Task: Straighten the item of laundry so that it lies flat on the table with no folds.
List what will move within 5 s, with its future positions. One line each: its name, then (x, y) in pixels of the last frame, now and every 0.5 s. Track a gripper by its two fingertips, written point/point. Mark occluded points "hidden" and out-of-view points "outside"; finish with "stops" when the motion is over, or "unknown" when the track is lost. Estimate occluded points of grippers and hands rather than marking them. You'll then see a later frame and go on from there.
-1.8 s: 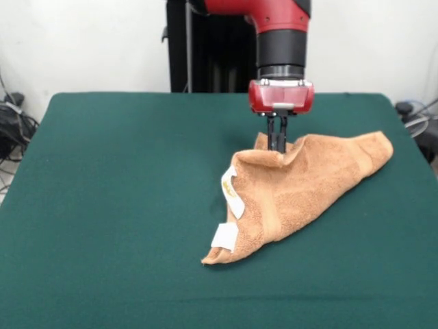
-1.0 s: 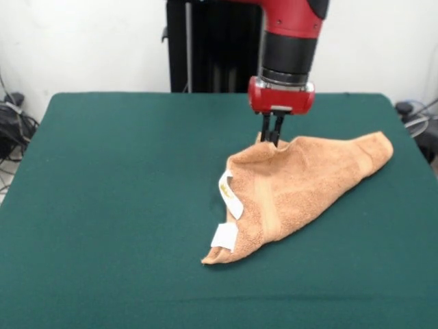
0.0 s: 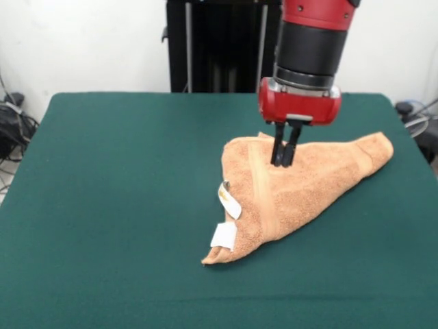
gripper: (283, 165)/(283, 165) (306, 176)/(306, 176) (303, 187)/(303, 187) (274, 191)/(274, 191) (252, 183)/(252, 183) (245, 151)/(245, 151) (250, 121)/(250, 121) (250, 114)/(250, 114) (249, 121)/(240, 120) (255, 120)/(231, 117) (254, 120)/(230, 117)

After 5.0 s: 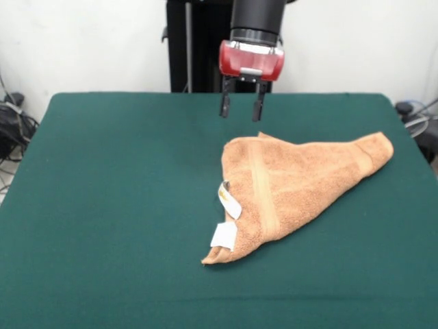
gripper: (254, 119)/(230, 116) (245, 118)/(223, 115) (240, 119)/(219, 116) (242, 123)/(222, 119) (237, 128)/(218, 124) (230, 133)/(212, 129) (231, 136)/(213, 132) (237, 139)/(219, 132) (246, 140)/(229, 133) (249, 137)/(232, 132) (264, 140)/(247, 137)

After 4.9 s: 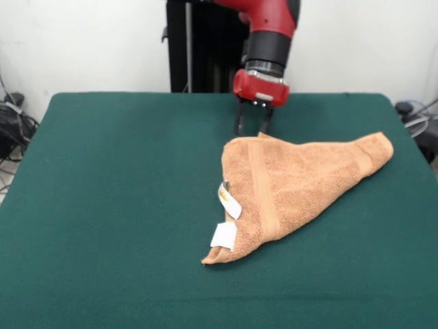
orange towel: (290, 186) (290, 186) (290, 186) (290, 186) (290, 186) (287, 184) (281, 180) stops
gripper: (261, 139)/(243, 135) (274, 145)/(256, 143) (277, 148)/(259, 146) (274, 149)/(256, 147) (269, 150)/(251, 148) (255, 148)/(236, 145) (244, 139)/(224, 136) (239, 135)/(218, 132) (228, 135)/(227, 135) stops

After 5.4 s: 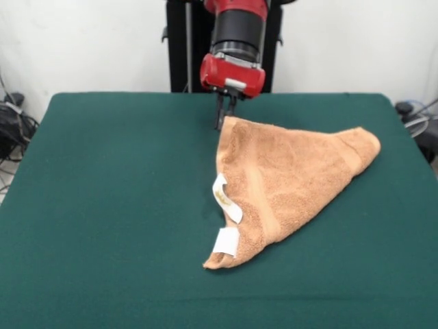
orange towel: (283, 180) (286, 184) (288, 186) (289, 185) (300, 186) stops
gripper: (224, 131)/(224, 131) (233, 138)/(233, 138) (256, 157)/(256, 157) (261, 158)/(261, 158) (284, 153)/(284, 153) (307, 131)/(307, 131) (313, 127)/(312, 127) (319, 127)/(296, 129) (301, 124)/(278, 124) (270, 109)/(249, 107) (261, 108)/(241, 106)

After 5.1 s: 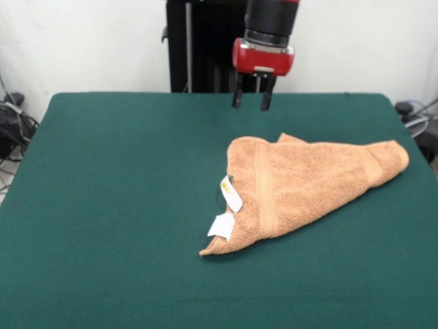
gripper: (261, 109)/(241, 108) (261, 114)/(242, 114) (257, 111)/(239, 112) (270, 114)/(255, 116) (287, 122)/(273, 124) (284, 126)/(270, 126) (290, 118)/(276, 115) (294, 109)/(280, 103) (288, 113)/(274, 108) (284, 116)/(269, 111) (281, 116)/(267, 111)

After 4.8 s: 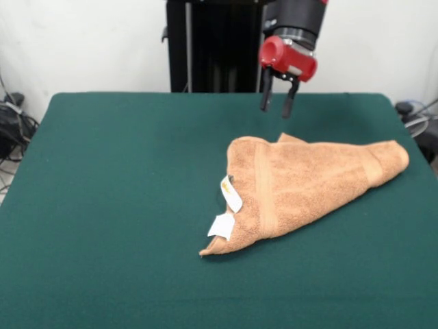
gripper: (282, 116)/(268, 111) (281, 116)/(266, 110) (285, 113)/(270, 106) (275, 113)/(259, 107) (255, 115)/(238, 108) (250, 115)/(233, 108) (244, 114)/(226, 107) (242, 114)/(225, 107) (233, 116)/(216, 109) (216, 116)/(199, 110) (218, 118)/(201, 113)

